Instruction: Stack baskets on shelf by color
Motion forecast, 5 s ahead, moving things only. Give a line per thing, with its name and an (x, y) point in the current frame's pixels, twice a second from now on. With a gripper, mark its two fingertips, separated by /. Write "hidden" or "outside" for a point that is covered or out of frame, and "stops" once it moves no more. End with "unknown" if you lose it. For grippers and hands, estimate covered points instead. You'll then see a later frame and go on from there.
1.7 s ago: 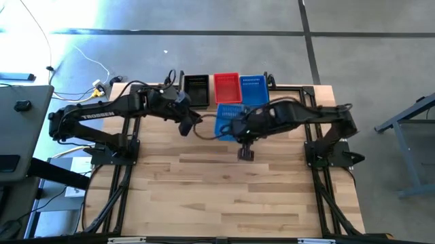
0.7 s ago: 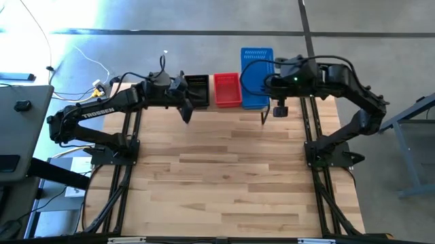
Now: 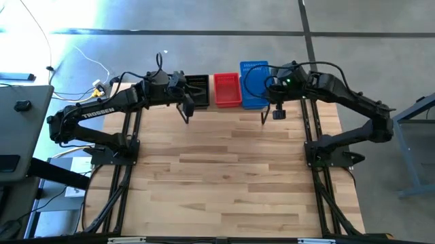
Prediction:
blue plastic basket: (255, 80) (255, 82) (255, 84) (255, 86) stops
robot's right gripper: (260, 96)/(260, 96) (259, 100)/(259, 100) (258, 101)/(258, 101) (258, 100)/(258, 100) (258, 100)/(258, 99) (258, 101)/(258, 95) (247, 103)/(247, 97) (237, 109)/(238, 103) (234, 109)/(235, 104) (229, 110)/(231, 105) (228, 108)/(229, 102)

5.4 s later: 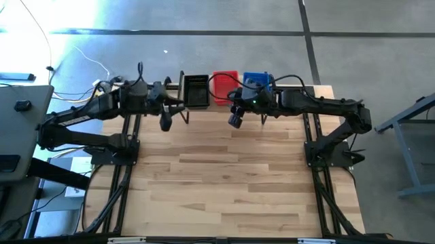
robot's left gripper: (184, 102)/(186, 107) (179, 123)/(179, 129) (176, 131)/(176, 136) (178, 136)/(178, 140) (177, 130)/(178, 134) stops
robot's right gripper: (225, 103)/(227, 98) (221, 103)/(223, 97) (245, 89)/(249, 82) (285, 91)/(289, 85) (292, 111)/(294, 106) (280, 131)/(280, 126) (276, 138)/(277, 134) stops

